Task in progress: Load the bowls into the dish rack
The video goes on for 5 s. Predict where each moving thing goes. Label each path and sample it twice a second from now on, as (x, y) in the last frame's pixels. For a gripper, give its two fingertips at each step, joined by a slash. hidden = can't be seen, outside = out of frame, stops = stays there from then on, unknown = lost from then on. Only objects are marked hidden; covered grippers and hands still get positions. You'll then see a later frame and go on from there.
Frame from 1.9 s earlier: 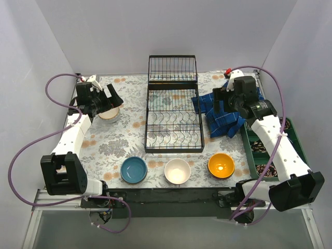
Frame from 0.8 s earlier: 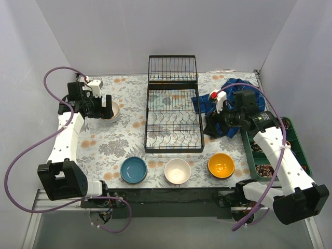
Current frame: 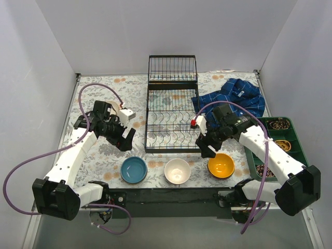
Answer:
robot's left gripper: (120, 139)/(132, 149) (113, 122)/(126, 132) (112, 109)/(123, 113) (117, 113)/(121, 114) (118, 114)/(120, 115) (117, 113)/(122, 114) (118, 113)/(121, 113) (118, 113)/(119, 113) (117, 111)/(119, 111) (117, 112)/(119, 112) (115, 104)/(116, 104)
robot's right gripper: (202, 156)/(206, 145) (201, 150)/(206, 138) (201, 147)/(207, 135) stops

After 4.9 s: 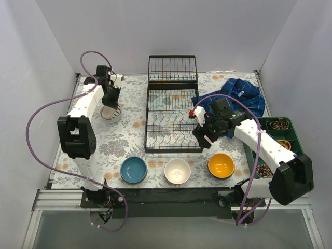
white bowl with dark stripes: (110, 111) (110, 111) (109, 111) (107, 112) (104, 112) (109, 97) (148, 101) (175, 101) (188, 103) (193, 107) (195, 108)
plain white bowl: (110, 114) (110, 114) (109, 114) (107, 114) (104, 113) (97, 111) stops
robot's left gripper: (116, 108)/(117, 108) (113, 99)/(114, 100) (108, 101)/(120, 104) (107, 107)/(116, 108) (117, 113)/(118, 113) (113, 98)/(115, 98) (136, 99)/(137, 99) (173, 97)/(174, 97) (191, 105)/(192, 105) (195, 103)/(195, 103) (197, 104)/(198, 103)
robot's right gripper: (200, 145)/(207, 134) (200, 145)/(207, 134) (199, 146)/(206, 135) (200, 145)/(207, 134) (200, 146)/(207, 135) (199, 145)/(206, 134) (206, 136)/(215, 128) (227, 127)/(241, 122) (228, 129)/(242, 125) stops

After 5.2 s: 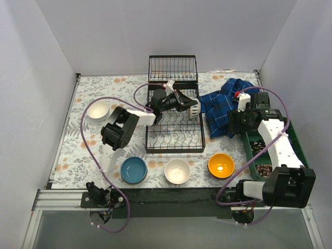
plain white bowl: (98, 111) (98, 111) (98, 111) (98, 111) (98, 111) (98, 111) (98, 111) (98, 111) (98, 111) (98, 101) (119, 93)
robot's left gripper: (197, 104)/(198, 103) (197, 109)/(197, 108) (198, 109)/(198, 108) (198, 112)/(198, 111) (198, 108)/(198, 107) (190, 114)/(194, 107) (168, 105)/(178, 103) (103, 97)/(112, 100) (102, 112)/(109, 115) (105, 115)/(106, 116) (114, 90)/(115, 90)
robot's right gripper: (229, 131)/(243, 128) (229, 131)/(242, 128) (228, 131)/(242, 128) (228, 133)/(241, 130) (227, 133)/(240, 131) (226, 131)/(240, 128) (225, 131)/(237, 128) (223, 125)/(236, 122) stops

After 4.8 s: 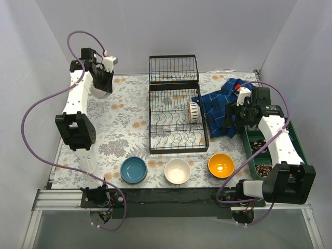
plain white bowl: (100, 90) (140, 97) (167, 103) (173, 105) (178, 106) (181, 109) (182, 112) stops
robot's left gripper: (112, 92)/(113, 92) (161, 106)/(161, 106) (167, 102)/(167, 102) (171, 102)/(171, 101) (179, 105)/(179, 104) (183, 105)/(183, 105) (182, 110)/(182, 109) (179, 113)/(181, 108) (160, 113)/(169, 112) (133, 145)/(140, 155) (133, 168)/(135, 182)
robot's right gripper: (223, 124)/(236, 122) (227, 125)/(240, 122) (229, 125)/(243, 122) (230, 126)/(244, 123) (229, 127)/(243, 124) (230, 128)/(243, 125) (229, 128)/(243, 125) (228, 127)/(242, 124) (228, 125)/(241, 122) stops

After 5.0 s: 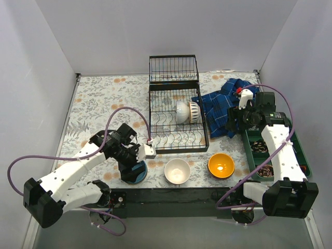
blue bowl: (134, 170) (134, 170) (133, 168) (131, 157) (130, 150) (132, 149) (152, 124) (166, 109) (168, 110) (170, 110) (174, 110)
robot's left gripper: (133, 167)/(135, 181) (138, 169)/(139, 184) (136, 169)/(139, 182) (134, 157)/(137, 164) (136, 155)/(139, 160) (137, 159)/(138, 161) (148, 134)/(148, 135) (173, 114)/(173, 114) (171, 109)/(171, 109) (171, 109)/(171, 108) (175, 107)/(175, 106)
robot's right gripper: (226, 126)/(240, 122) (227, 128)/(241, 124) (227, 130)/(240, 126) (226, 130)/(240, 126) (226, 130)/(239, 126) (226, 132)/(239, 128) (225, 132)/(239, 129) (227, 128)/(241, 125) (229, 131)/(242, 128) stops

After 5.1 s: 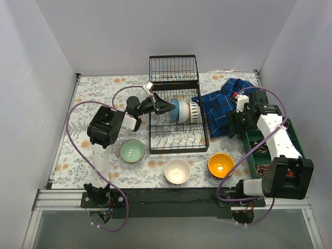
blue bowl: (175, 110) (175, 110) (175, 111) (169, 113) stops
robot's left gripper: (176, 107)/(176, 106) (176, 107)/(176, 107) (175, 106)/(175, 106) (170, 110)/(170, 110) (167, 115)/(170, 111) (152, 116)/(161, 115) (129, 134)/(136, 146) (127, 153)/(130, 166) (138, 160)/(139, 168) (135, 157)/(136, 158) (142, 139)/(143, 141)
robot's right gripper: (229, 133)/(242, 130) (228, 134)/(242, 131) (224, 134)/(236, 130) (223, 132)/(236, 128) (222, 132)/(235, 128) (222, 130)/(236, 126) (222, 136)/(236, 131) stops

